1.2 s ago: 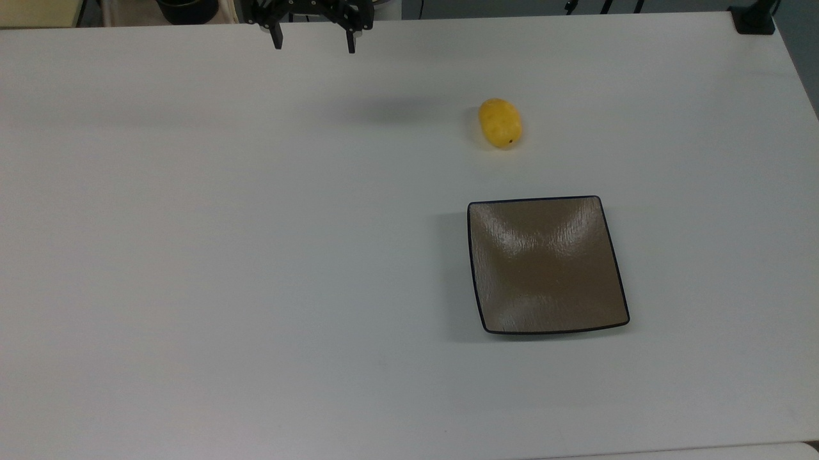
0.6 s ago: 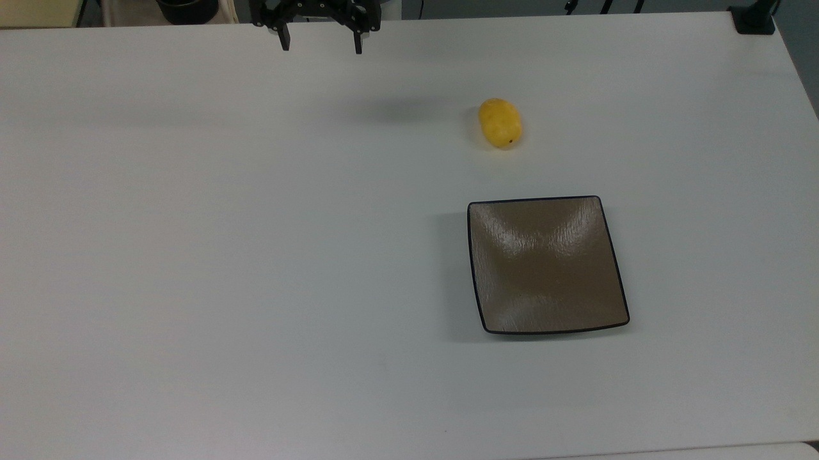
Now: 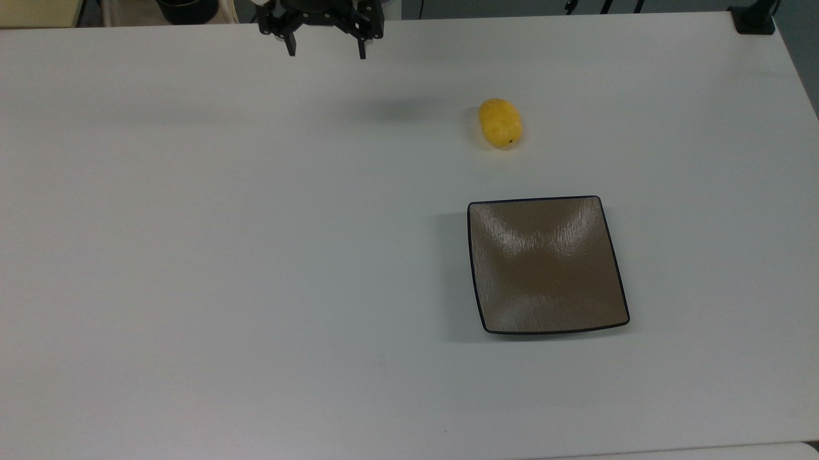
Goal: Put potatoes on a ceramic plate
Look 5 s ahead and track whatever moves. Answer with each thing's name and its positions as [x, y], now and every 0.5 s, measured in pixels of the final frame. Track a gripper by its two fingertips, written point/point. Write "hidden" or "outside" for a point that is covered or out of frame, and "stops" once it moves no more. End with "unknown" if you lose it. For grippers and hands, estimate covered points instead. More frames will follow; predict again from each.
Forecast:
yellow potato: [500, 123] [500, 123] [500, 123] [500, 123] [500, 123] [495, 122] [495, 122] [500, 124] [516, 132] [534, 155] [535, 218]
black two-finger gripper: [292, 55]/[362, 59] [395, 78]/[461, 71] [442, 107]/[503, 97] [457, 122]/[512, 109] [461, 128]/[517, 113] [465, 129]/[520, 116] [472, 130]/[520, 119] [479, 133]/[521, 123] [493, 139]/[539, 134] [508, 159]/[560, 164] [504, 195]/[560, 209]

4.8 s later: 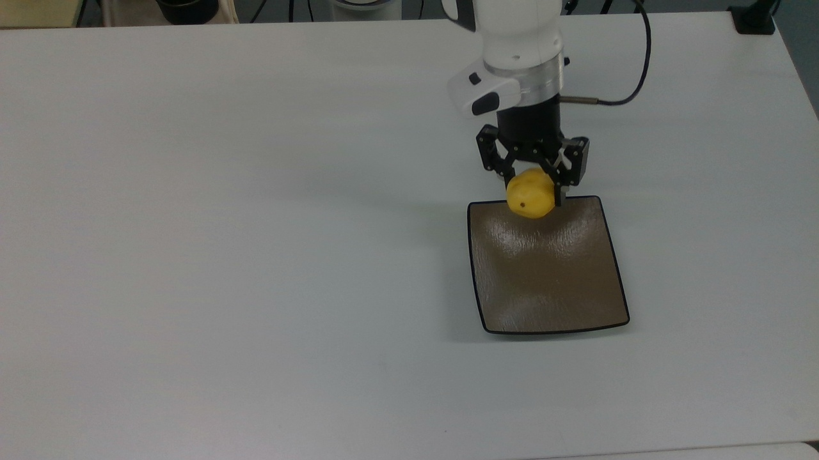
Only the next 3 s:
yellow potato: [531, 193] [543, 272] [524, 262] [541, 266] [531, 262] stops
black two-finger gripper: [507, 192]/[559, 206] [498, 202]/[560, 215] [487, 188]/[551, 197] [432, 116]/[495, 109] [346, 51]/[417, 46] [311, 40]/[385, 39] [304, 57]/[378, 57]

